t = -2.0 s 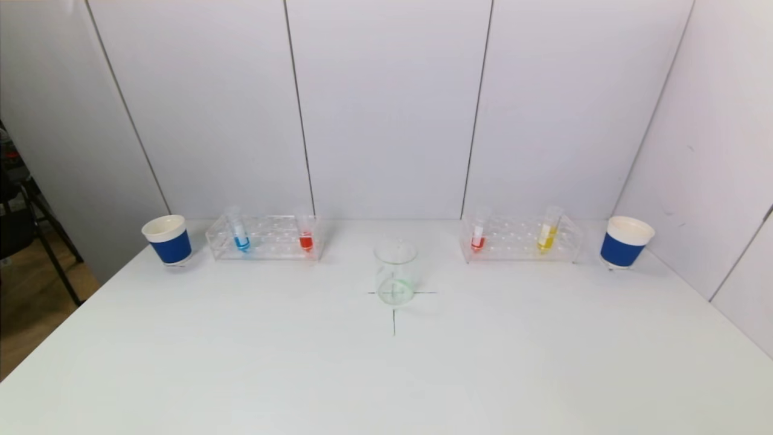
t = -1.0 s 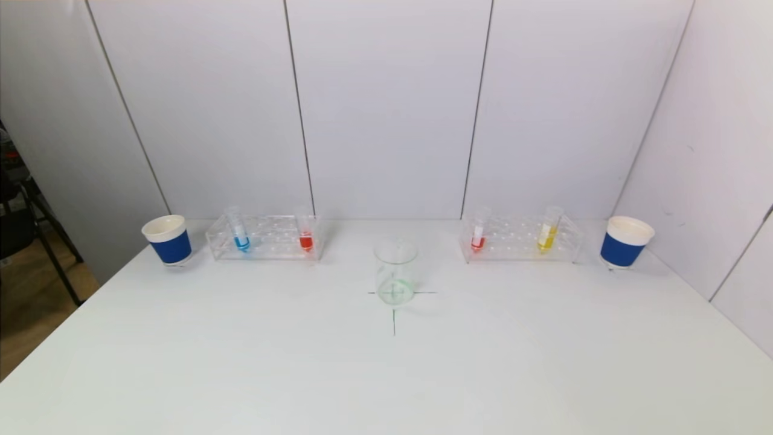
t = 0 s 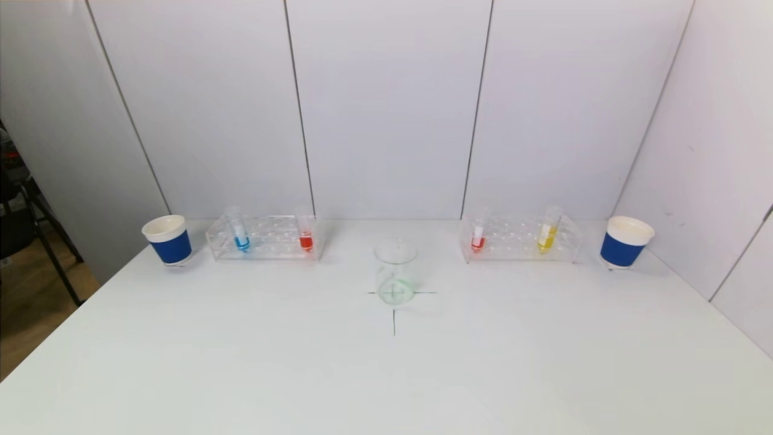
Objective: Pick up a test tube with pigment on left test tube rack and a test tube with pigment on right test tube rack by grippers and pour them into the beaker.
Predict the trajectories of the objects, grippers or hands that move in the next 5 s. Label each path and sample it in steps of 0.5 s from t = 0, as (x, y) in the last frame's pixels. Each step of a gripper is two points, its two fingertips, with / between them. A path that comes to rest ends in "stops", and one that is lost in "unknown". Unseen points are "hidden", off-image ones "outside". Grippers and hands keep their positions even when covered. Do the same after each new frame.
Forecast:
robot's left gripper: outside outside (39, 190)/(125, 195) (124, 186)/(189, 189) (163, 206)/(217, 210) (184, 222)/(232, 226) (192, 223)/(238, 226) (198, 217)/(243, 221) (201, 217)/(245, 220) (203, 215)/(246, 218) (206, 211)/(249, 216)

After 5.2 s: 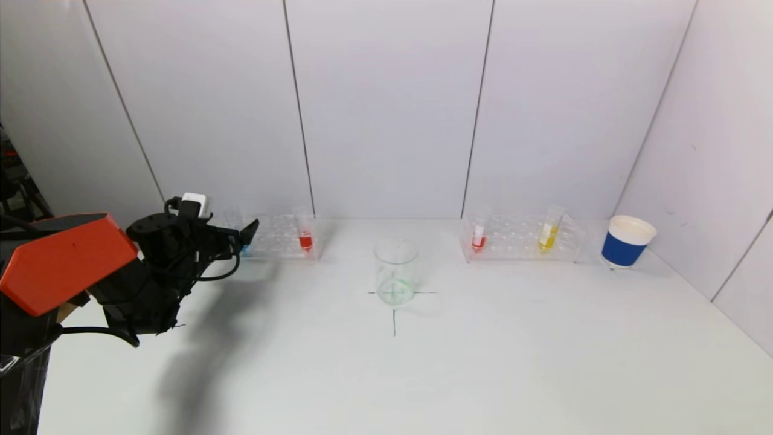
test tube with blue pigment: (238, 230) (238, 230) (238, 230) (238, 230) (238, 230) (238, 230) (235, 224) (227, 209) (249, 189) (287, 168) (325, 164)
robot's left gripper: (209, 212)/(251, 216) (212, 212)/(254, 216) (211, 210)/(254, 214) (211, 210)/(253, 214) (221, 212)/(243, 214) (227, 213)/(237, 214) (225, 209)/(235, 210) (216, 194)/(226, 194) (211, 163)/(223, 164) (252, 126)/(263, 127) (325, 136)/(334, 140)

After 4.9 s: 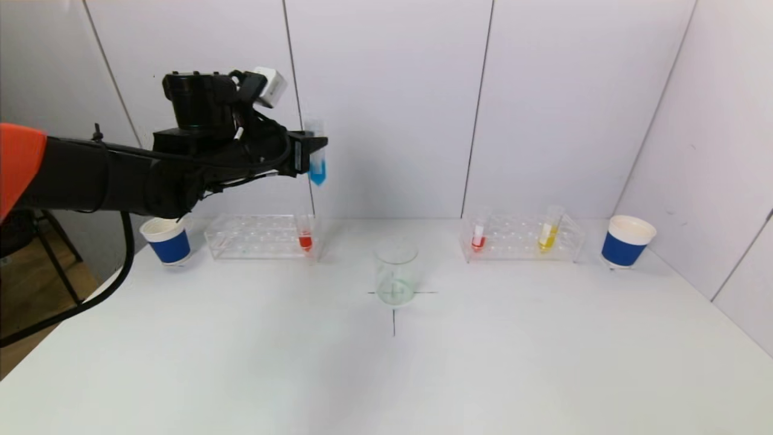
test tube with blue pigment: (315, 152) (350, 195) (370, 215) (378, 211) (382, 202) (380, 203) (378, 206) (377, 211) (378, 211) (381, 207) (384, 204)
robot's left gripper: (306, 125)/(316, 128) (352, 170)/(359, 178) (374, 198)/(378, 209) (386, 195)/(387, 207) (388, 190)/(389, 202) (390, 191)/(391, 204) (385, 193)/(385, 205) (384, 197)/(384, 209) (385, 199)/(384, 211) (389, 196)/(389, 207) (390, 191)/(389, 202)

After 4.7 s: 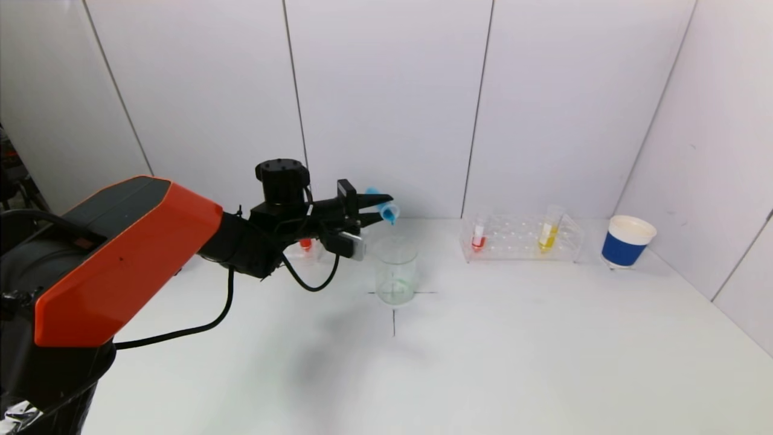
test tube with blue pigment: (383, 205) (385, 204) (386, 202) (388, 203) (387, 204) (381, 205) (376, 207) (346, 195) (287, 167) (228, 139) (172, 141)
robot's left gripper: (390, 194)/(389, 205) (390, 192)/(390, 202) (393, 191)/(393, 201) (395, 193)/(394, 203) (396, 193)/(395, 202) (397, 188)/(396, 197) (390, 198)/(390, 208) (371, 176)/(375, 187) (336, 136)/(345, 145) (247, 99)/(261, 104) (139, 100)/(156, 102)

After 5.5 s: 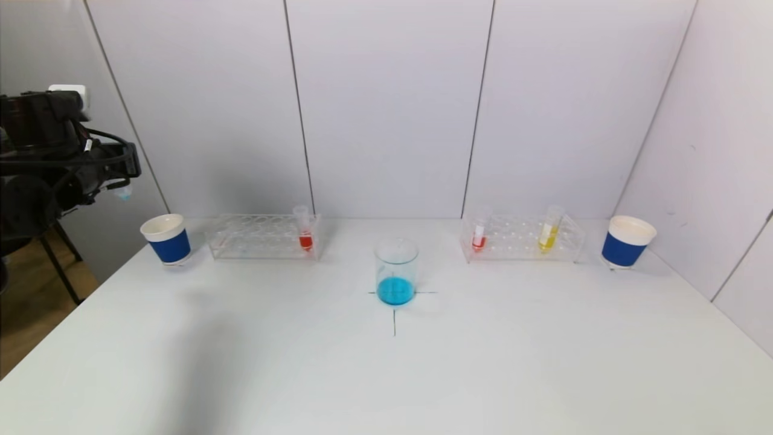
test tube with blue pigment: (114, 173) (123, 189) (133, 204) (147, 210) (154, 218) (159, 225) (163, 227) (170, 232) stops
robot's left gripper: (101, 144)/(117, 143) (105, 172)/(120, 171) (122, 183)/(136, 181) (136, 189)/(148, 188) (146, 203)/(158, 202) (147, 205)/(159, 204) (145, 205)/(160, 204) (128, 206)/(174, 202) (123, 197)/(175, 193) (90, 162)/(151, 160) (55, 156)/(132, 154)

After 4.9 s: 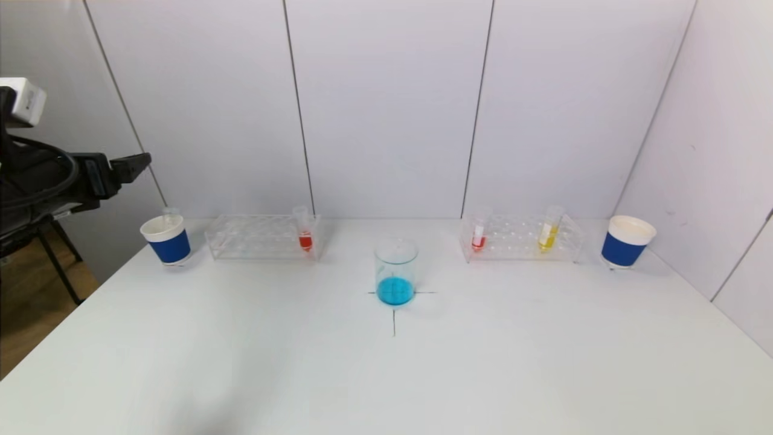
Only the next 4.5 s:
robot's left gripper: (67, 152)/(139, 149) outside/(92, 206) outside/(43, 334) outside outside outside outside outside outside outside

